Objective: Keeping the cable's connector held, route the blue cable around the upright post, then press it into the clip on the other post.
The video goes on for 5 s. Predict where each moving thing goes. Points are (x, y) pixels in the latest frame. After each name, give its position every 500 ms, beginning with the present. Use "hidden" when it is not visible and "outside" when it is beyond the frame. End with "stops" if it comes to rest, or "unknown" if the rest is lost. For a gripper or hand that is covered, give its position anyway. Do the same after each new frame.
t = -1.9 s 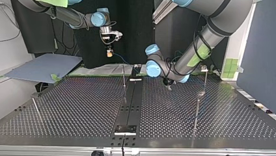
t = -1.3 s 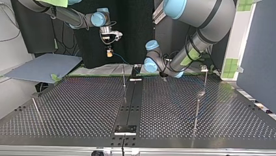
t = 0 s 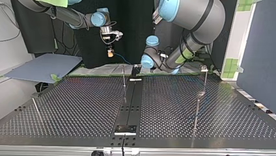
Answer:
robot's left gripper: (152, 68) (143, 66) (136, 63) (131, 61) (131, 61) (133, 57) (131, 62) (138, 62) (141, 65) (140, 63) (135, 60)
robot's right gripper: (111, 54) (111, 53) (111, 53) (111, 54) (111, 54) (111, 54) (114, 54) (116, 54) (118, 54) stops

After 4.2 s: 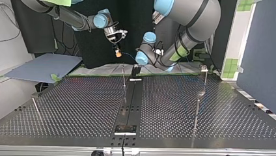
blue cable: (176, 85) (176, 85) (176, 85) (176, 84) (176, 83) (175, 82) (174, 81) (174, 81) stops
robot's left gripper: (142, 63) (138, 61) (135, 60) (136, 61) (138, 61) (137, 61) (135, 62) (133, 62) (131, 64) (130, 67) (130, 70)
robot's right gripper: (119, 54) (119, 53) (119, 54) (119, 54) (118, 54) (115, 54) (113, 55) (111, 58) (108, 60) (107, 62) (106, 63)

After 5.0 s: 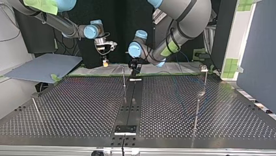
robot's left gripper: (130, 70) (133, 69) (135, 71) (135, 72) (135, 77) (137, 78) (136, 77) (138, 76) stops
robot's right gripper: (106, 64) (105, 64) (106, 64) (104, 67) (100, 69) (98, 72) (98, 73) (97, 74) (94, 76) stops

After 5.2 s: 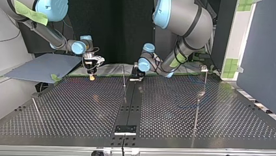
robot's left gripper: (139, 77) (135, 72) (133, 73) (131, 68) (126, 65) (123, 62) (123, 61) (126, 59) (128, 60) (126, 54) (123, 48)

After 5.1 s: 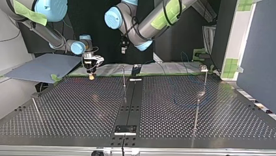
robot's left gripper: (123, 49) (133, 55) (145, 58) (156, 64) (161, 57) (164, 47) (164, 43) (162, 46) stops
robot's right gripper: (93, 76) (93, 76) (93, 76) (93, 76) (93, 76) (91, 76) (88, 80) stops

